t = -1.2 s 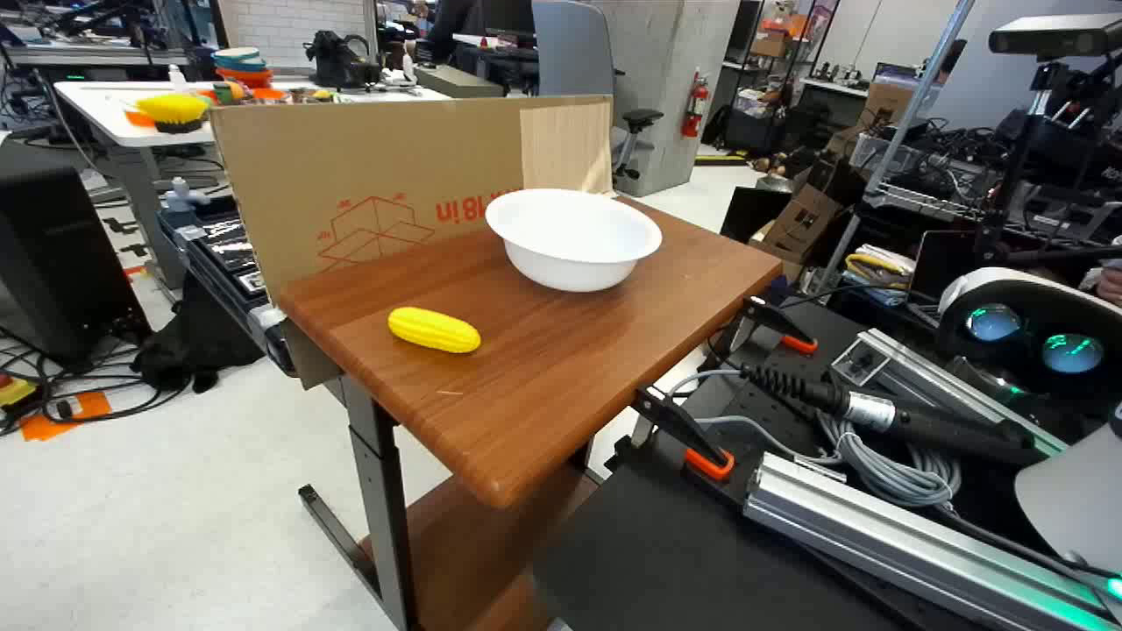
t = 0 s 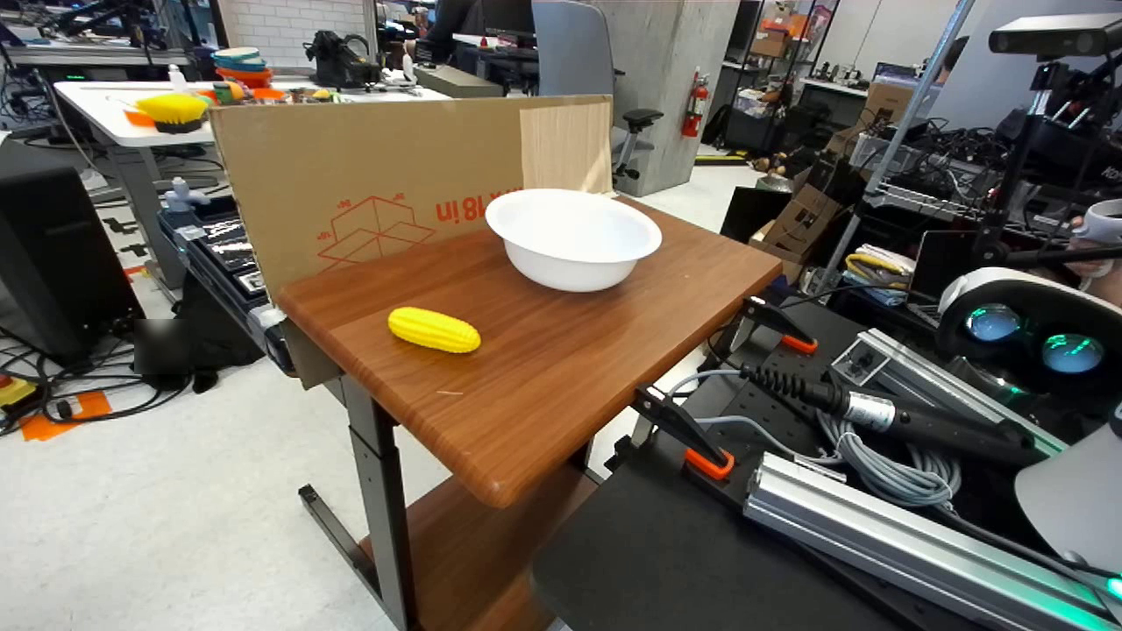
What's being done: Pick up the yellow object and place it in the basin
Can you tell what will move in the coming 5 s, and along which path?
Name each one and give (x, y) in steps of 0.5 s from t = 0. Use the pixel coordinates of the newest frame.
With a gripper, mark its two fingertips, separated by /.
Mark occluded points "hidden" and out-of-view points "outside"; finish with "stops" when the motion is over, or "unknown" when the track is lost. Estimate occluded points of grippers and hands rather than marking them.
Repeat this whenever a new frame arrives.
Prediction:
gripper: outside outside (588, 17)/(528, 25) (524, 85)/(462, 104) (494, 148)/(430, 176) (465, 208)/(398, 242) (424, 255)/(348, 296) (426, 261)/(347, 302) (471, 268)/(401, 307) (467, 291)/(397, 338) (475, 308)/(410, 355)

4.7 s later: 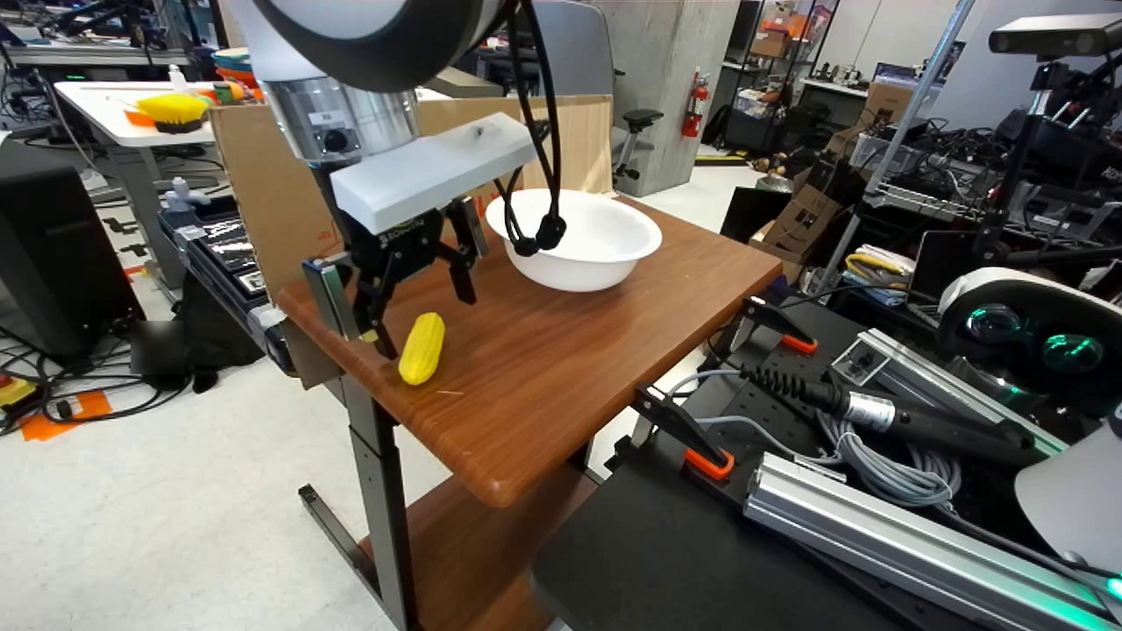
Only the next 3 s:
yellow toy corn cob: (421, 347) (452, 337) (490, 262) (530, 156) (583, 148) (573, 190) (568, 231)
gripper: (466, 299)/(396, 349) (481, 320)/(434, 354) (484, 315)/(458, 333) (526, 150)/(496, 158) (617, 146)/(592, 149) (583, 198)/(559, 204) (580, 241)/(557, 247)

